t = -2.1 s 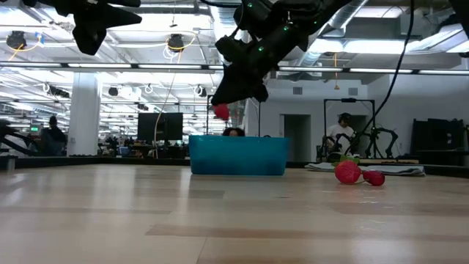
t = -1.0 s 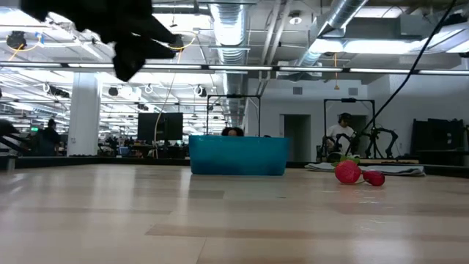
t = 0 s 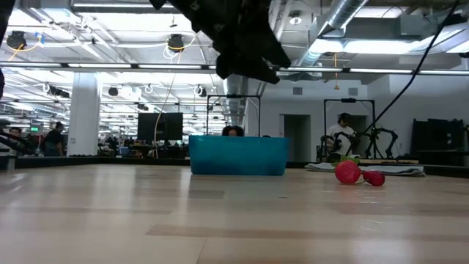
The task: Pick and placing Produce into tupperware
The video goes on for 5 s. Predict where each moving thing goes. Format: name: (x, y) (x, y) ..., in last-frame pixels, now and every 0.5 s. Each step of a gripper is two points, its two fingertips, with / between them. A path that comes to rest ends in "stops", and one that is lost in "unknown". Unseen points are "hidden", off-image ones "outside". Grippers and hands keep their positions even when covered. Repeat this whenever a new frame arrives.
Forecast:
red strawberry with green leaves: (347, 171) (347, 171) (347, 171) (347, 171) (346, 172) (341, 171) (346, 171) (337, 119) (325, 56) hidden hidden
robot's left gripper: (278, 81)/(288, 67) (296, 97)/(308, 82) (333, 141)/(351, 130) (334, 154)/(355, 147) (337, 173)/(359, 168) (339, 176)/(357, 173) (346, 179)/(360, 176) (340, 139)/(352, 134) (308, 21)/(316, 12) outside (174, 3)/(170, 10)
robot's right gripper: outside outside/(402, 2) (406, 7)/(406, 22) (409, 7)/(408, 23) stops

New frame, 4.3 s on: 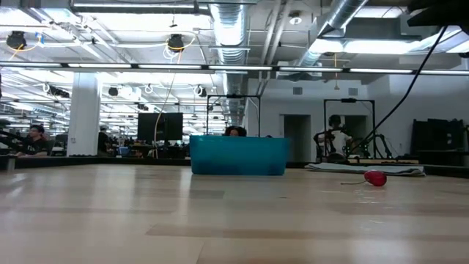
red strawberry with green leaves: hidden hidden (148, 48) (162, 64) (184, 89) (207, 114) (215, 122) hidden hidden hidden hidden
robot's left gripper: outside outside (160, 33)/(155, 42) (163, 58)/(162, 64) (198, 81)/(200, 79) (212, 118)/(214, 112) (220, 126)/(224, 120) (226, 123)/(230, 115) (236, 65)/(237, 48) (202, 31)/(200, 8) outside
robot's right gripper: (410, 7)/(409, 23) (410, 7)/(409, 23) (410, 6)/(409, 23) (410, 6)/(409, 22) (410, 6)/(409, 22) (410, 6)/(409, 23) (410, 7)/(409, 23) (410, 7)/(409, 23) (396, 52)/(398, 61) (358, 85)/(359, 93) (383, 129)/(376, 133)

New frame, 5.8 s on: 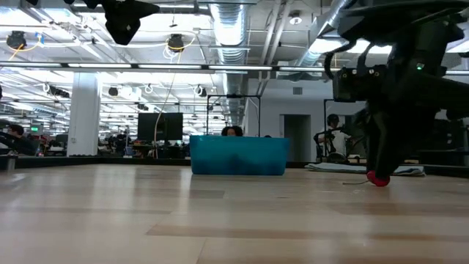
dark red cherry with stem: (378, 178) (364, 156) (303, 70) (276, 13) hidden (291, 53) (265, 77) (240, 102) hidden hidden hidden
robot's left gripper: (159, 7)/outside (159, 8)/outside (160, 31)/(155, 5) (157, 45)/(157, 22) (157, 46)/(157, 22) (156, 46)/(157, 23) (156, 47)/(157, 24) (155, 48)/(156, 26) (155, 49)/(155, 27) (154, 52)/(155, 32) (164, 13)/outside
robot's right gripper: (378, 176)/(369, 175) (375, 174)/(371, 174) (300, 72)/(302, 77) (271, 12)/(272, 21) outside (285, 50)/(285, 52) (273, 58)/(274, 59) (236, 103)/(238, 104) (237, 109)/(241, 112) (232, 100)/(241, 108) outside/(233, 15)

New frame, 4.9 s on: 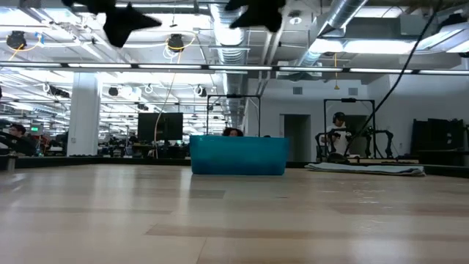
robot's left gripper: (160, 31)/(157, 7) outside outside outside outside (106, 15)/outside (119, 39)/(97, 17) (128, 58)/(114, 41) (129, 68)/(117, 53) (131, 78)/(121, 64) (132, 99)/(122, 89)
robot's right gripper: (225, 15)/(230, 32) outside outside outside/(376, 2) outside/(383, 17) (398, 19)/(378, 41) (386, 43)/(369, 61) (366, 74)/(355, 87) (361, 85)/(354, 95) (361, 98)/(354, 108) (367, 103)/(356, 109)

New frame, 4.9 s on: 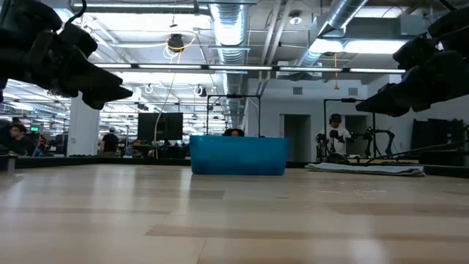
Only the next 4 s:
robot's left gripper: (132, 95)/(122, 84) (130, 117)/(121, 109) stops

